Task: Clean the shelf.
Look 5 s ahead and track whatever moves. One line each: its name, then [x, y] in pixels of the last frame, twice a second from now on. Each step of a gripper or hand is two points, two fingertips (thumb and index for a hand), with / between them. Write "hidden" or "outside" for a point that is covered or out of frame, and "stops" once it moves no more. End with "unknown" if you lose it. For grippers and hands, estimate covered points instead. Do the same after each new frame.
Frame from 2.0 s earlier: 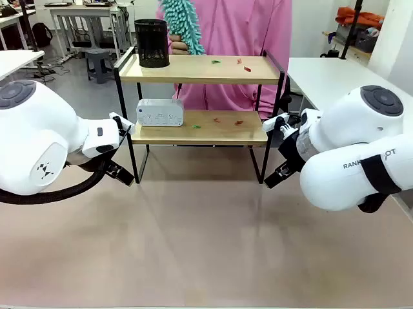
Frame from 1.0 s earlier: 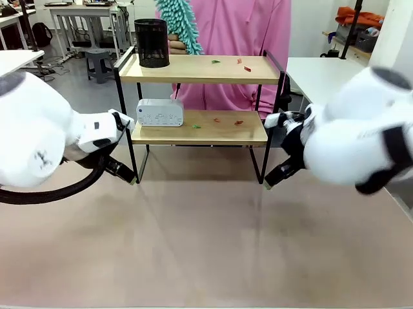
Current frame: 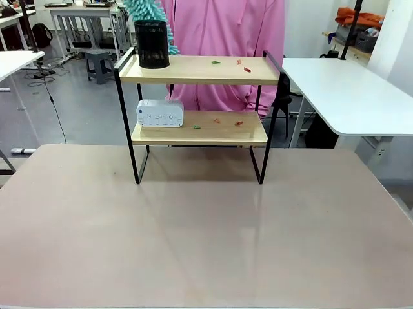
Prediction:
turquoise duster: [146, 10] [81, 43] [75, 79] [72, 74] [68, 72] [66, 71] [67, 71] [67, 69] stops
hand on the left: [158, 35]/[155, 41] [129, 37]/[127, 46] [113, 50]/[107, 57] [112, 48]/[106, 55] [111, 48]/[104, 53] [110, 48]/[103, 52] [111, 47]/[104, 52] [110, 46]/[103, 51] [110, 46]/[103, 51] [110, 46]/[102, 51] [108, 51]/[101, 56]
robot's left gripper: outside outside outside outside outside outside [16, 62]/[29, 102] [36, 60]/[47, 99] [39, 60]/[48, 91] [45, 66]/[50, 85] [48, 73]/[50, 79]

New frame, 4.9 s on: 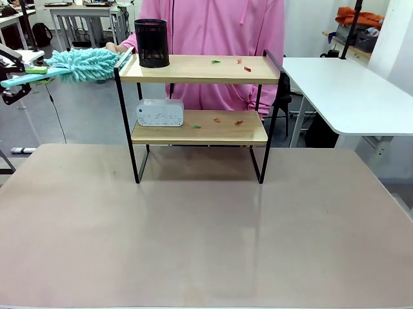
turquoise duster: [66, 68] [65, 67] [23, 79] [31, 140] [19, 138] [19, 138] [19, 138] [20, 138] [17, 152] [18, 181] [61, 177]
white power strip: [160, 113] [160, 113] [160, 113] [160, 113] [160, 113] [160, 113] [161, 112] [177, 86] [202, 33] [202, 7] [203, 8]
hand on the left: [109, 46]/[102, 50] [102, 73]/[97, 81] [185, 138]/[183, 146] [174, 138]/[172, 146] [173, 136]/[170, 144] [170, 136]/[169, 145] [169, 112]/[166, 125] [178, 78]/[181, 90] [191, 37]/[208, 39] [192, 15]/[215, 5] [193, 17]/[216, 7]
hand on the right: outside outside [268, 145]/[272, 152] [262, 140]/[265, 147] outside outside outside [262, 138]/[265, 145] outside outside outside
robot's left gripper: [48, 72]/[50, 80] [47, 73]/[49, 78] outside [7, 168]/[7, 170] outside outside outside outside outside outside outside

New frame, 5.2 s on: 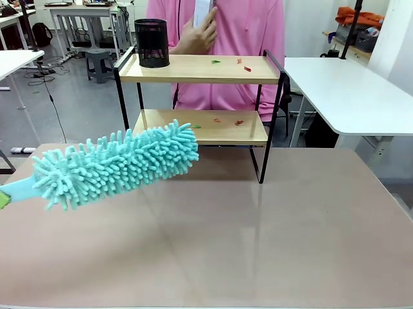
turquoise duster: [79, 175] [76, 173] [116, 146] [128, 133] [134, 128] [142, 123] [152, 114] [161, 110] [172, 117] [185, 121] [197, 123]
white power strip: [203, 8] [212, 8] [236, 6] [243, 4] [243, 4] [241, 3] stops
orange scrap: [217, 120] [217, 120] [217, 120] [217, 120] [217, 120] [217, 120] [217, 120] [217, 120] [217, 120] [218, 121] [229, 122]
hand on the left: [194, 17]/[216, 8] [203, 14]/[226, 6] [227, 8]/[252, 3] [234, 4]/[259, 1] stops
robot's left gripper: [8, 205]/[11, 203] [11, 202]/[13, 200] [85, 169]/[84, 168] [108, 156]/[105, 155] [124, 147]/[120, 147] [122, 151]/[118, 151] [142, 131]/[137, 131] [151, 132]/[147, 131] [163, 138]/[159, 137] [174, 142]/[170, 141] [184, 143]/[181, 141]

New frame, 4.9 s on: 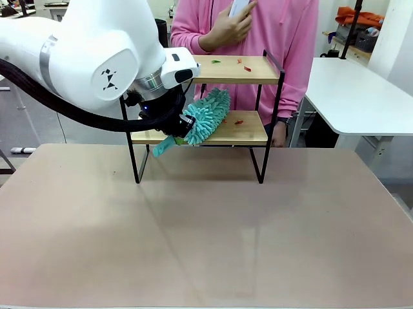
turquoise duster: [194, 123] [204, 126] [198, 129] [180, 129] [161, 128] [127, 115] [48, 65] [1, 91] [5, 131] [1, 120] [1, 120]
white power strip: [239, 4] [237, 5] [237, 5] [236, 6] [236, 6] [237, 6] [236, 6] [234, 6] [224, 24] [183, 89] [168, 107]
orange scrap: [225, 121] [245, 124] [253, 137] [254, 170] [254, 189] stops
red scrap: [239, 122] [244, 127] [249, 139] [245, 177] [242, 199] stops
hand on the left: [232, 5]/[256, 2] [230, 5]/[254, 3] [230, 6]/[254, 4] [229, 7]/[253, 4] [229, 7]/[253, 5] [229, 8]/[253, 5] [227, 8]/[252, 5] [226, 9]/[250, 5] [213, 29]/[236, 23] [176, 86]/[187, 75] [169, 49]/[161, 46]
robot's left gripper: [182, 143]/[178, 141] [189, 143]/[186, 141] [175, 146]/[172, 143] [139, 147]/[138, 143] [124, 141]/[124, 138] [66, 136]/[67, 132] outside outside outside outside outside

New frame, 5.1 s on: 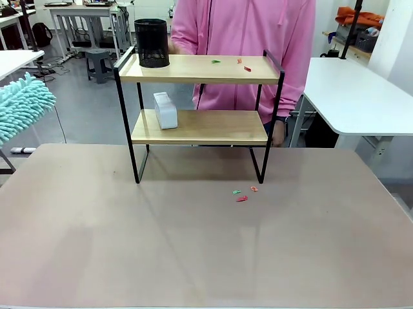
turquoise duster: [1, 120] [2, 97] [3, 74] [5, 17] [12, 12] hidden [128, 5] [138, 17] [150, 35] [165, 48] [184, 55]
black mesh pen holder: [152, 43] [176, 26] [199, 9] [205, 6] [204, 10] [209, 9] [222, 8] [235, 6] [240, 7] [243, 9] [246, 10]
green scrap: [216, 62] [216, 62] [216, 62] [216, 62] [216, 62] [216, 62] [216, 62] [216, 62] [216, 62] [220, 62] [234, 63]
hand on the left: [168, 41]/[156, 40] [179, 24]/[178, 24] [191, 7]/[200, 8] [192, 0]/[206, 1] [190, 1]/[206, 7] [195, 0]/[211, 6] [208, 0]/[226, 5] [222, 0]/[240, 3] [226, 0]/[244, 5] [229, 1]/[247, 7] [232, 1]/[250, 9]
robot's left gripper: outside outside outside outside outside outside outside [130, 35]/[125, 35] [132, 45]/[127, 45] [147, 60]/[142, 59] [168, 66]/[164, 65]

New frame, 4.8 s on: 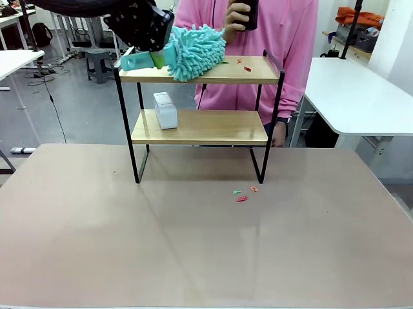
turquoise duster: [176, 55] [196, 56] [199, 52] [178, 59] hidden hidden [8, 27] [13, 92] [9, 103] [7, 101] [6, 62]
black mesh pen holder: [245, 10] [247, 11] [247, 11] [245, 11] [244, 12] [243, 12] [242, 13] [235, 10] [182, 29] [155, 41] [154, 42]
green scrap: [224, 62] [249, 65] [265, 70] [239, 171] [232, 190] [230, 189] stops
orange scrap: [239, 61] [250, 62] [269, 66] [274, 161] [275, 180] stops
red scrap: [247, 69] [248, 70] [256, 72] [256, 167] [256, 185] stops
hand on the left: [232, 1]/[250, 8] [232, 1]/[251, 10] [232, 1]/[251, 10] [232, 1]/[250, 11] [231, 1]/[249, 11] [231, 1]/[249, 12] [230, 2]/[247, 13] [220, 1]/[238, 8] [190, 23]/[166, 6] [177, 27]/[140, 2] [186, 77]/[168, 71]
robot's left gripper: [159, 65]/[155, 65] [178, 67]/[174, 67] [172, 61]/[169, 60] [131, 64]/[132, 63] [94, 33]/[95, 33] outside outside outside outside stops

